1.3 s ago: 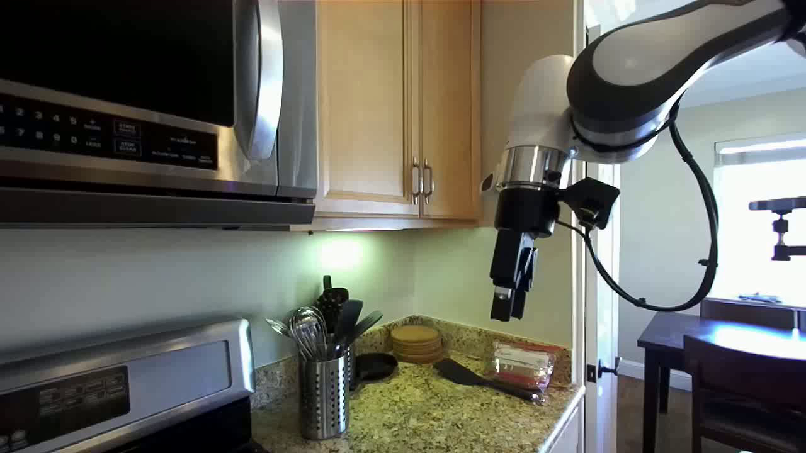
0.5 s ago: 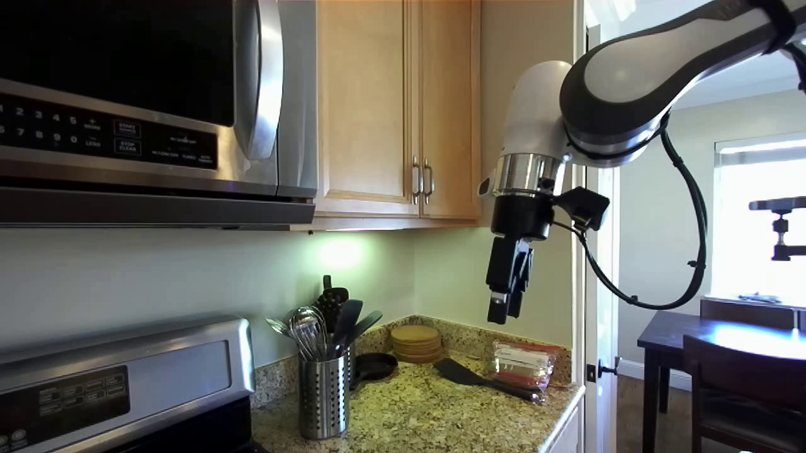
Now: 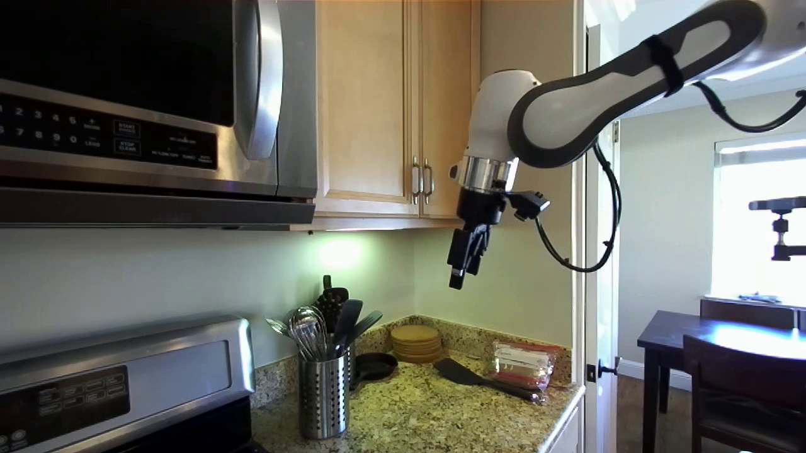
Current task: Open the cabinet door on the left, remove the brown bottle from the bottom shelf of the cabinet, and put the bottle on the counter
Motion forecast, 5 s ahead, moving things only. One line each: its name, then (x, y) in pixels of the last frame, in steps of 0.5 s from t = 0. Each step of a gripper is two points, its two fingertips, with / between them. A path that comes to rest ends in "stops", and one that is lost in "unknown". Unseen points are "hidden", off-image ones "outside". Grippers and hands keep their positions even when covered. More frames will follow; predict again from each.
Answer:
gripper: (471, 273)/(456, 286) (453, 257)/(437, 270) (453, 252)/(436, 264) (450, 207)/(428, 212) (446, 175)/(422, 176) (436, 181)/(411, 181) (428, 184)/(407, 185) (420, 182)/(411, 182) (421, 183)/(418, 184) (426, 182)/(422, 183) (443, 179)/(438, 180)

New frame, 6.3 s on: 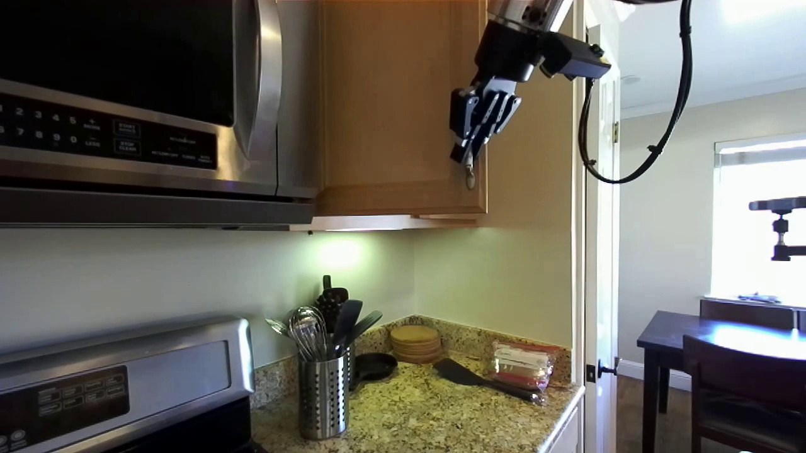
wooden cabinet door: (402, 107) (402, 107) (402, 107) (402, 107) (402, 107) (402, 107) (402, 107) (389, 106) (373, 106) (363, 106) (363, 106)
gripper: (467, 156)/(455, 158) (472, 168)/(452, 167) (521, 218)/(504, 222) (547, 226)/(529, 234) (525, 223)/(506, 232) (483, 208)/(465, 214) (459, 197)/(447, 201) (436, 190)/(434, 193) (436, 211)/(431, 217) (440, 225)/(430, 234) (440, 225)/(430, 234)

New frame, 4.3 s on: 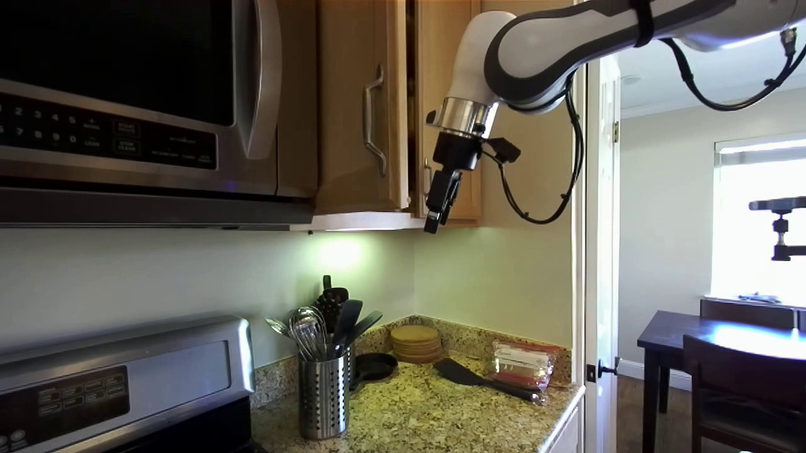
gripper: (440, 223)/(430, 231) (440, 225)/(430, 234) (440, 225)/(430, 234) (436, 208)/(424, 216) (432, 178)/(415, 185) (419, 166)/(399, 172) (418, 165)/(398, 171) (414, 171)/(393, 177) (408, 177)/(386, 184) (393, 184)/(368, 189) (382, 183)/(355, 185)

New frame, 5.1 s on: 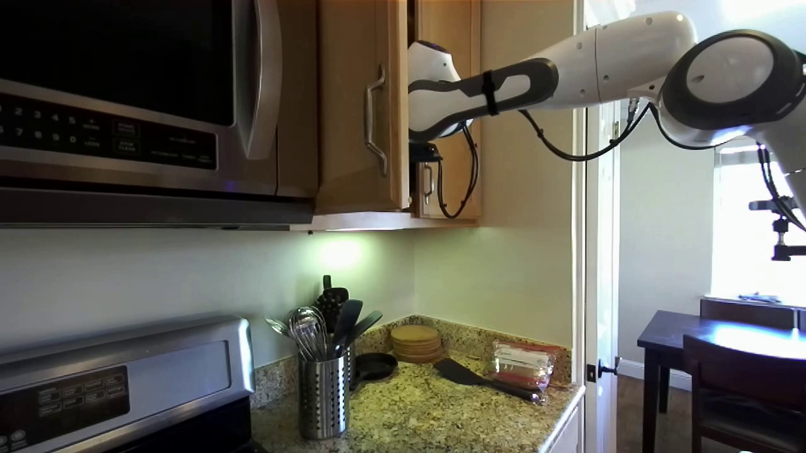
gripper: (379, 183)/(352, 186) (372, 185)/(345, 187) (370, 186)/(343, 188) (362, 190)/(347, 191) (360, 188)/(346, 189) (359, 171)/(345, 171) (375, 172)/(360, 172) (397, 190)/(382, 192) (408, 220)/(393, 222) (416, 239)/(400, 242) (416, 239)/(400, 242)

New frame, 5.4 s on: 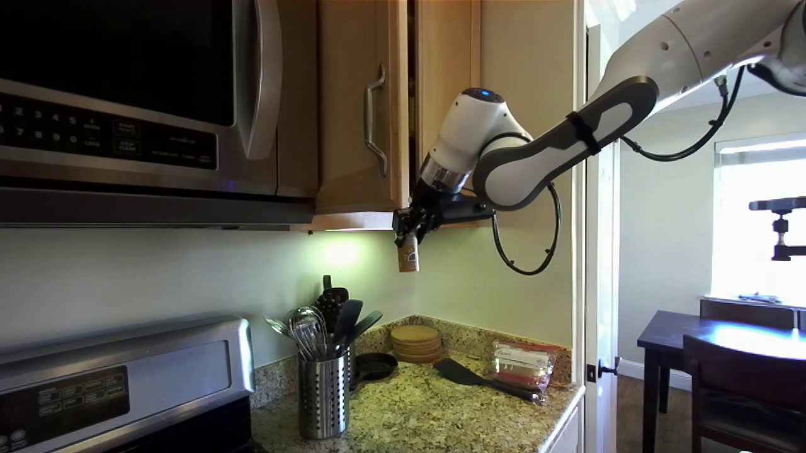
brown bottle with white cap: (408, 250) (410, 255) (422, 284) (429, 310) (420, 332) (411, 353) (405, 365) (403, 385) (403, 409) (404, 421) (404, 422)
gripper: (415, 241)/(399, 244) (417, 244)/(401, 247) (429, 275)/(414, 279) (437, 298)/(420, 303) (435, 328)/(418, 334) (421, 344)/(404, 349) (413, 356)/(397, 363) (411, 381)/(395, 389) (411, 406)/(396, 415) (417, 407)/(393, 421) (426, 386)/(398, 402)

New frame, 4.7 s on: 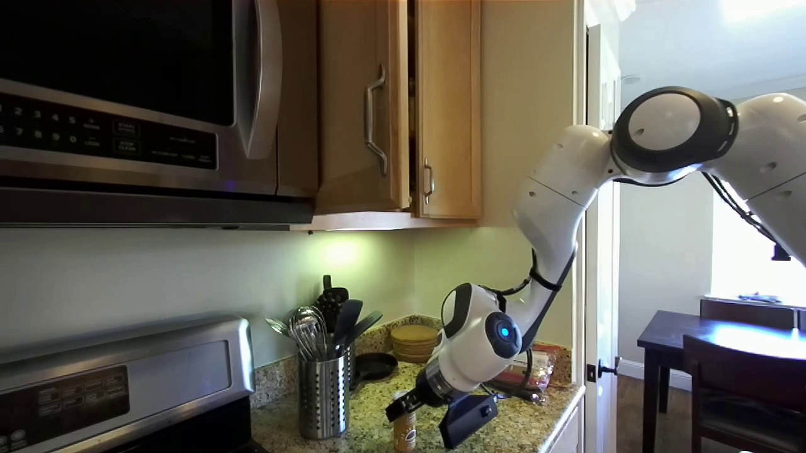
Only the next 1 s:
gripper: (420, 402)/(392, 419) (433, 374)/(406, 389) (453, 353)/(428, 366)

